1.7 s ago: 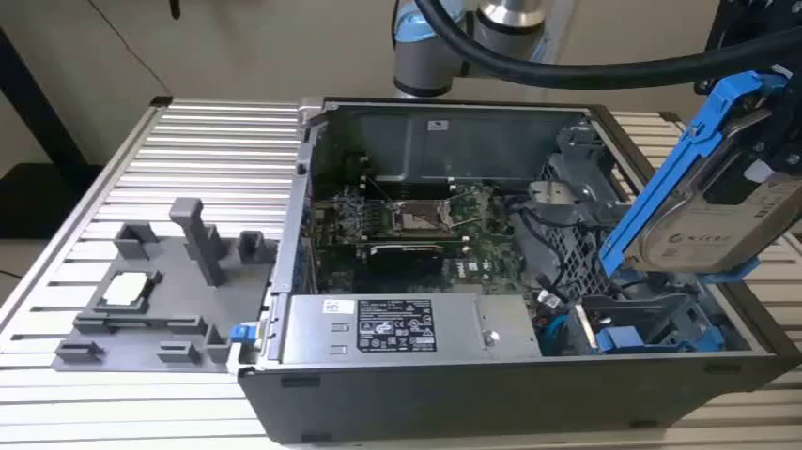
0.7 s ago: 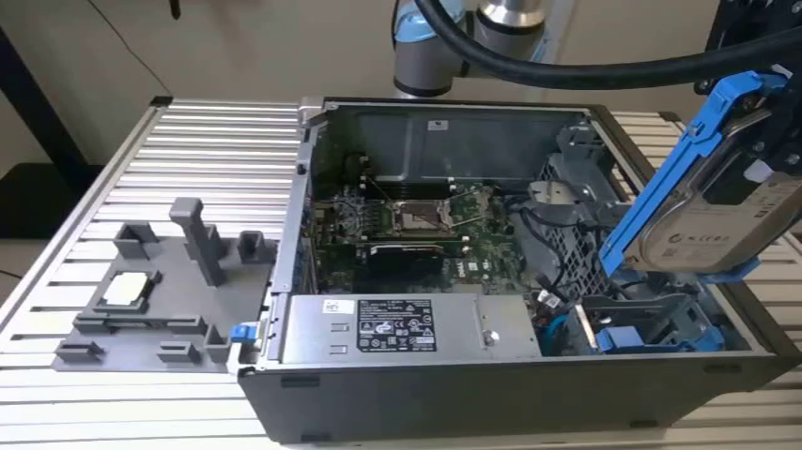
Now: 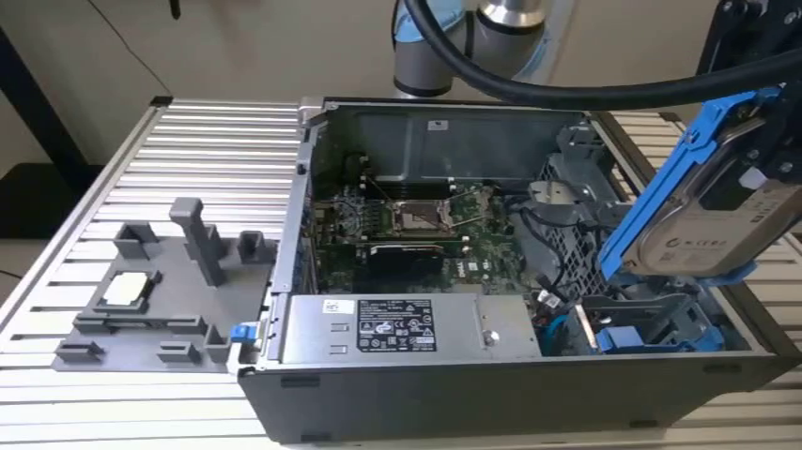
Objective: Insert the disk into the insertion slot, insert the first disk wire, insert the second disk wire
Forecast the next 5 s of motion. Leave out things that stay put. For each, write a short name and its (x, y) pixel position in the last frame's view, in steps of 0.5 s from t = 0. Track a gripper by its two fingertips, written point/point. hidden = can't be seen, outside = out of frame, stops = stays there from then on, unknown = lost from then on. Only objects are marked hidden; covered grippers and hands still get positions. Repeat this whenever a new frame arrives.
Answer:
hard disk in blue caddy: (728, 195) (723, 204) (719, 211) (717, 215) (714, 220) (712, 225) (708, 231) (704, 237) (699, 244) (697, 248) (695, 251)
gripper: (696, 179)/(717, 202) (690, 188)/(710, 211) (686, 197)/(705, 220) (682, 203)/(701, 226) (678, 210)/(697, 233) (681, 215)/(699, 238) (680, 221)/(698, 244) (676, 228)/(693, 251) (672, 233)/(689, 256) (670, 235)/(687, 258) (667, 239)/(684, 261)

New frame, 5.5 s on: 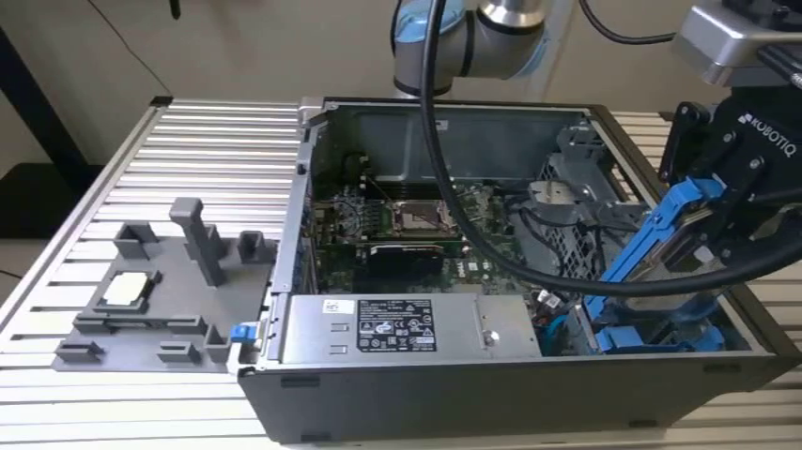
hard disk in blue caddy: (693, 254) (690, 258) (684, 265) (679, 272) (673, 279) (668, 286) (663, 293) (658, 299) (653, 305) (646, 315) (637, 329)
gripper: (664, 241)/(680, 263) (663, 244)/(679, 267) (659, 249)/(674, 272) (654, 256)/(668, 278) (648, 263)/(663, 285) (643, 269)/(657, 291) (639, 275)/(652, 297) (634, 281)/(647, 303) (630, 286)/(643, 308) stops

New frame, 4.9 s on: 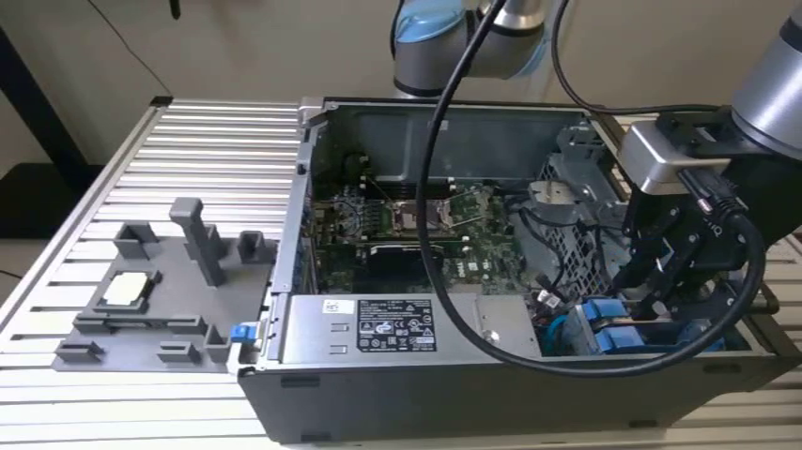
gripper: (628, 283)/(645, 312) (635, 273)/(653, 303) (648, 258)/(667, 288) (653, 250)/(674, 280) (658, 238)/(677, 269) (661, 236)/(681, 267) (659, 235)/(679, 265) (661, 231)/(682, 261) (669, 230)/(690, 259) stops

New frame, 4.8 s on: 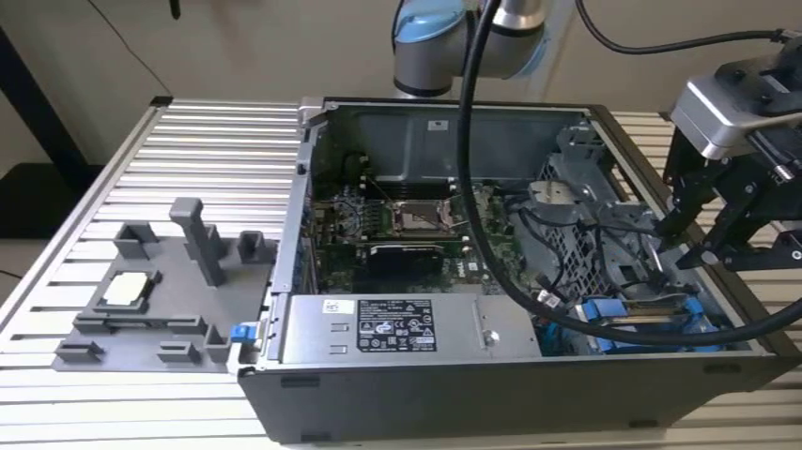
gripper: (668, 230)/(689, 260) (668, 230)/(688, 260) (673, 239)/(682, 252) (674, 241)/(680, 250) (674, 241)/(680, 250) (674, 245)/(680, 254) (677, 253)/(684, 262) (679, 257)/(686, 266) (682, 259)/(688, 268) stops

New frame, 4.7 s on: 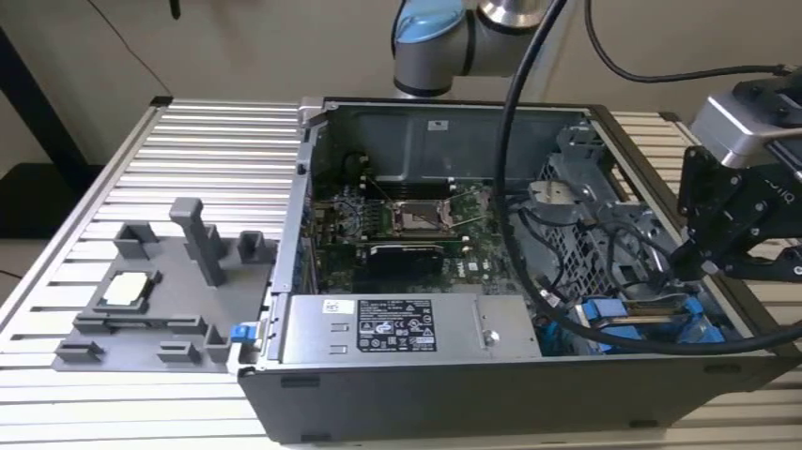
gripper: (681, 262)/(688, 271) (680, 266)/(685, 275) (678, 271)/(684, 279) (675, 275)/(681, 283) (674, 277)/(679, 286) (674, 279)/(679, 287) (674, 279)/(679, 288) (673, 283)/(678, 291) stops

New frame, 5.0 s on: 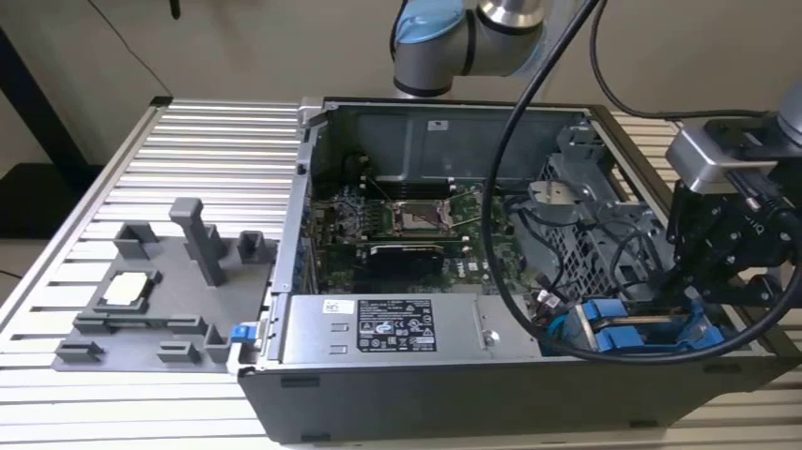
gripper: (670, 288)/(675, 297) (669, 289)/(675, 298) (667, 293)/(672, 301) (665, 294)/(670, 303) (667, 286)/(677, 302) (680, 273)/(690, 288) (693, 258)/(704, 274) (698, 253)/(709, 268) (692, 245)/(702, 260) (682, 233)/(691, 249) (671, 224)/(679, 239)

